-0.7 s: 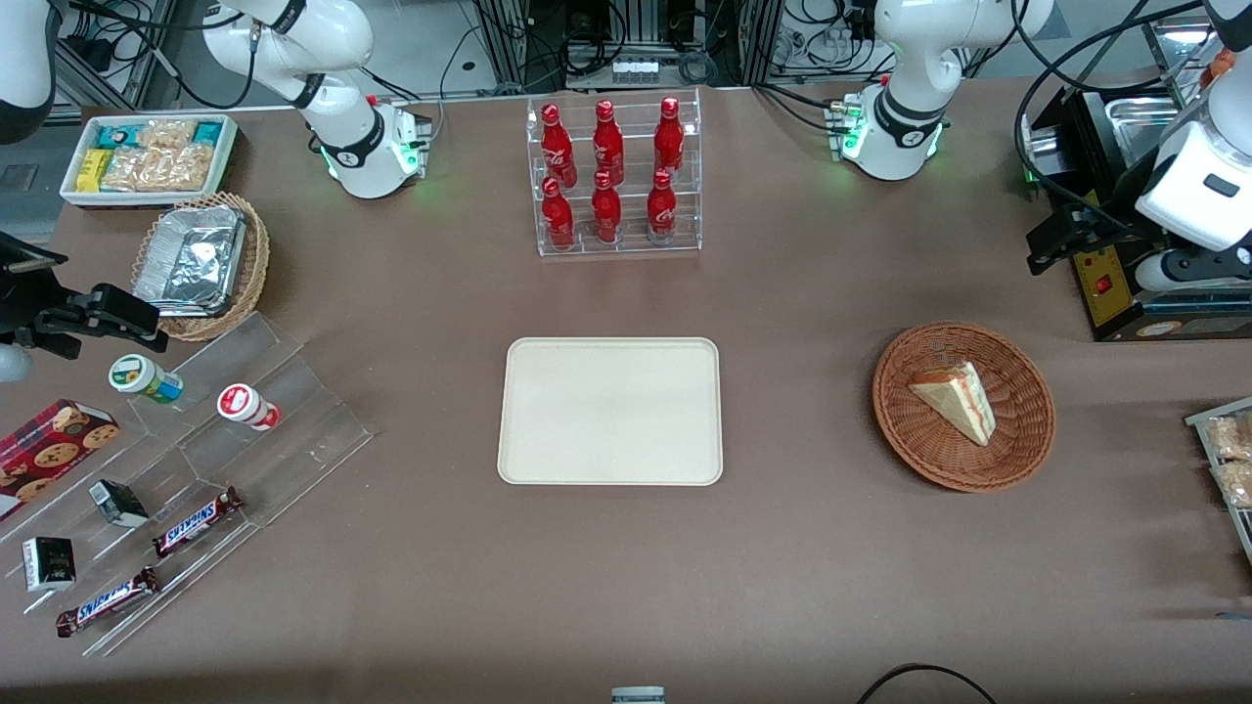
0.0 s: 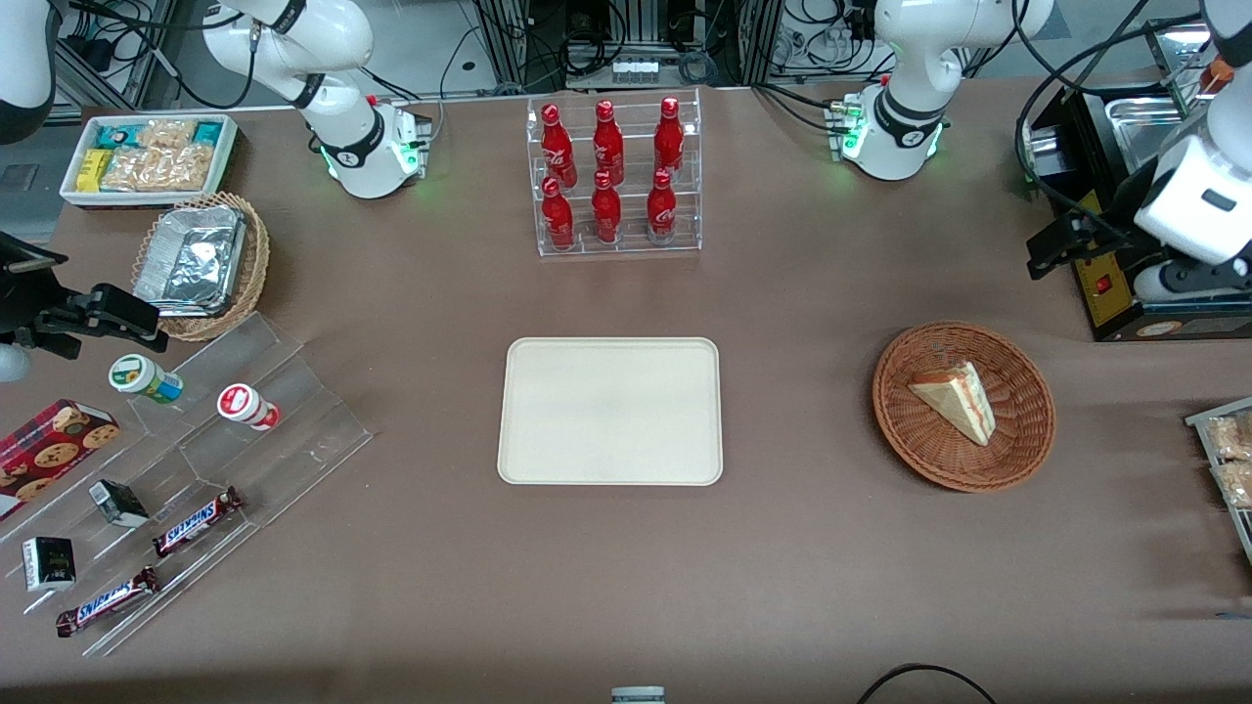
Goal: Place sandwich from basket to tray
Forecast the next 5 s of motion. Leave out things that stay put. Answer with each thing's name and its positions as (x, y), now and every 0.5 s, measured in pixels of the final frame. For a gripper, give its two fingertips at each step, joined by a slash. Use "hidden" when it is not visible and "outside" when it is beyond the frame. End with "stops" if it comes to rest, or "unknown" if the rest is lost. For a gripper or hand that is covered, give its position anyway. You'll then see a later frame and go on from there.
triangular sandwich: (957, 399) (957, 399) (957, 399) (957, 399) (957, 399) (957, 399) (957, 398) (971, 397) (928, 403) (813, 414) hidden
gripper: (1035, 272)/(1115, 262) (1048, 332)/(1119, 316) (1020, 382)/(1077, 359) (992, 404)/(1039, 375) (973, 417)/(1013, 384) (954, 420)/(989, 386) (948, 417)/(975, 390) (968, 403)/(985, 392) (944, 419)/(968, 409) (813, 425)/(835, 421) (689, 401)/(708, 402)

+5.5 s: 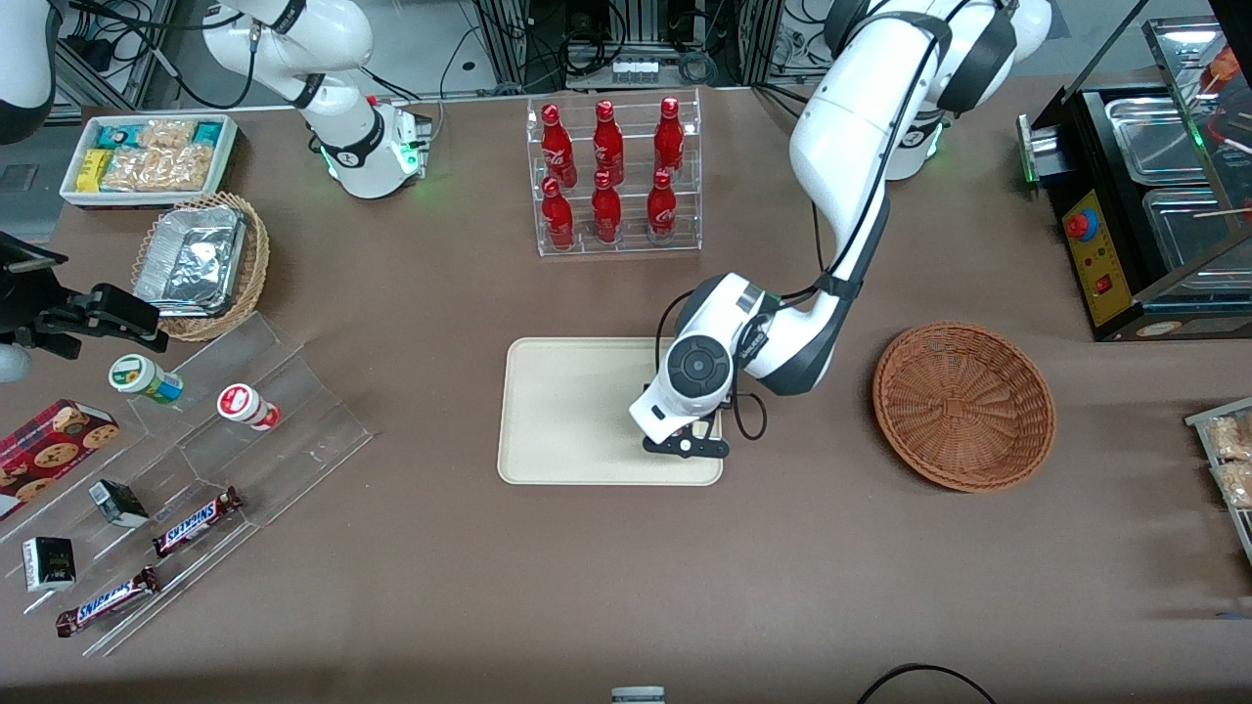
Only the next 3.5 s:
gripper: (675, 404)/(696, 405) (670, 410)/(699, 412) (663, 411)/(718, 412) (780, 402)/(846, 390) (881, 388)/(949, 370) (947, 360)/(1016, 344) (1025, 324)/(1098, 312) (1032, 299)/(1108, 288)

